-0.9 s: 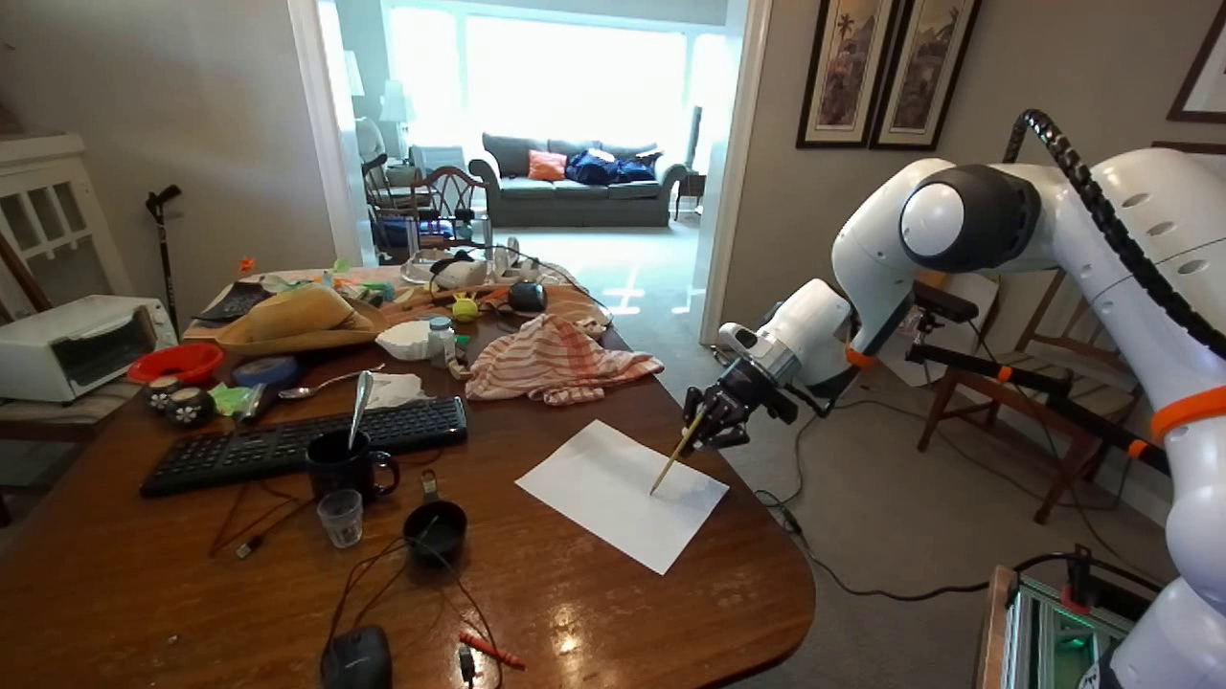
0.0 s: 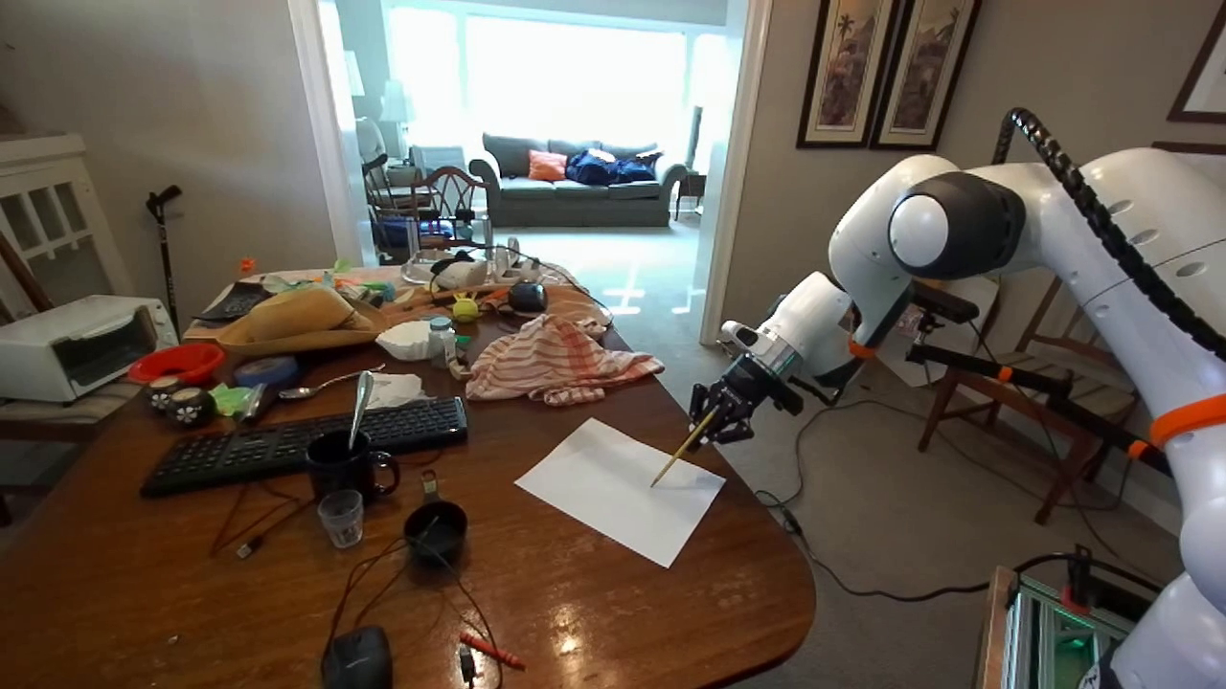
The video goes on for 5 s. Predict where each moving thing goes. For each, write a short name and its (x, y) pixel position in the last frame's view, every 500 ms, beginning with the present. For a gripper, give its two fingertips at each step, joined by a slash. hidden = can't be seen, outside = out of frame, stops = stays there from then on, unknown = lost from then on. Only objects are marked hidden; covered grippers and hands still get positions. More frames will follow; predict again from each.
yellow pencil: (684, 446) (671, 453) (668, 450) (667, 447) (659, 444) (633, 446) (616, 438) (629, 445) stops
gripper: (688, 450)/(691, 453) (691, 448)/(694, 451) (689, 442)/(692, 446) (688, 436)/(691, 439) (681, 423)/(684, 426) (657, 398)/(675, 410) (641, 369)/(689, 385) (644, 361)/(692, 362) (662, 365)/(705, 355) (672, 370)/(712, 358) (661, 388)/(699, 374)

